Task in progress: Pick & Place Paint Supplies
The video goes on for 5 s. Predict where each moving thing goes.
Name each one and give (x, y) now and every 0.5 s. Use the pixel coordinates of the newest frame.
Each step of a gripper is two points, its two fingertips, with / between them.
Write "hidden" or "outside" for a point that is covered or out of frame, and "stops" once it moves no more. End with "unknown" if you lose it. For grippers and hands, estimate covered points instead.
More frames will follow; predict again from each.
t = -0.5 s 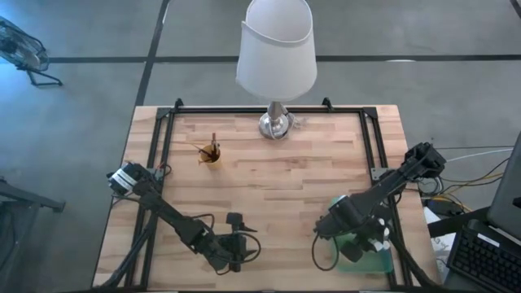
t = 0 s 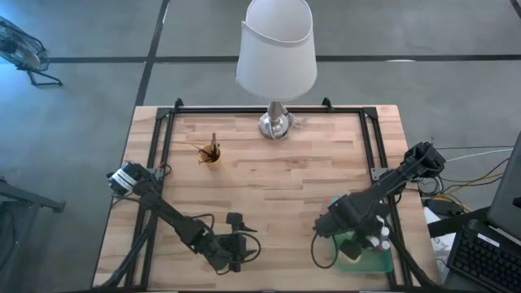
robot's left gripper: (256, 232)/(256, 250) (256, 231)/(256, 250) (256, 231)/(256, 250) (256, 230)/(256, 248) (262, 210)/(262, 215) (254, 186)/(254, 186) (251, 180)/(251, 181) (255, 186)/(255, 186) stops
robot's right gripper: (375, 248)/(380, 242) (371, 242)/(375, 236) (365, 245)/(371, 234) (361, 231)/(365, 224) (313, 188)/(313, 188) (310, 170)/(310, 170) (316, 161)/(316, 161) stops

